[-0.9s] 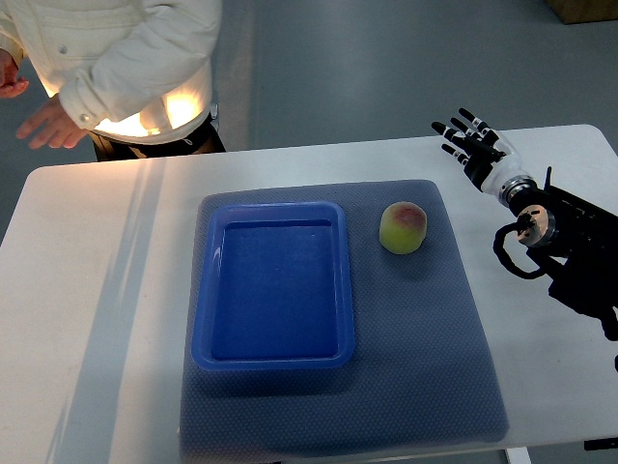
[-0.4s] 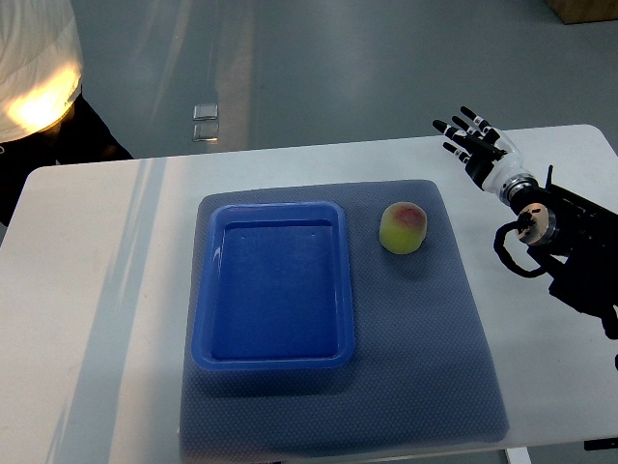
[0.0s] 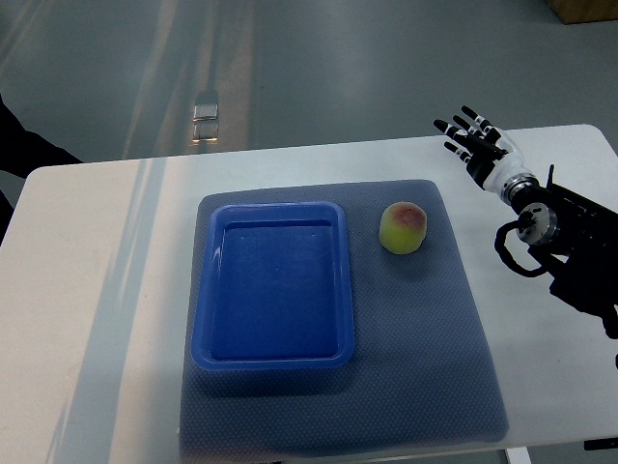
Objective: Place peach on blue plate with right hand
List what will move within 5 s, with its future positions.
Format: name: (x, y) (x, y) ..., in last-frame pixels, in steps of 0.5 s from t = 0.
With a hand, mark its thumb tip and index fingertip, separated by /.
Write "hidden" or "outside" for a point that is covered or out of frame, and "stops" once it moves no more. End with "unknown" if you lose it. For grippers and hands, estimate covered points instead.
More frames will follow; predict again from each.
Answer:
yellow-red peach: (403, 228) (403, 228) (403, 228) (403, 228) (403, 228) (403, 228) (398, 219) (387, 197) (293, 230) (281, 246) (287, 253)
black and white robot hand: (435, 122)/(463, 107) (435, 121)/(463, 105) (415, 126)/(439, 99) (397, 157)/(403, 113) (395, 218)/(368, 161) (410, 250)/(368, 198) (413, 247)/(371, 202) (397, 221)/(363, 182) (306, 254)/(267, 215) (301, 267)/(254, 222) (305, 255)/(255, 201)

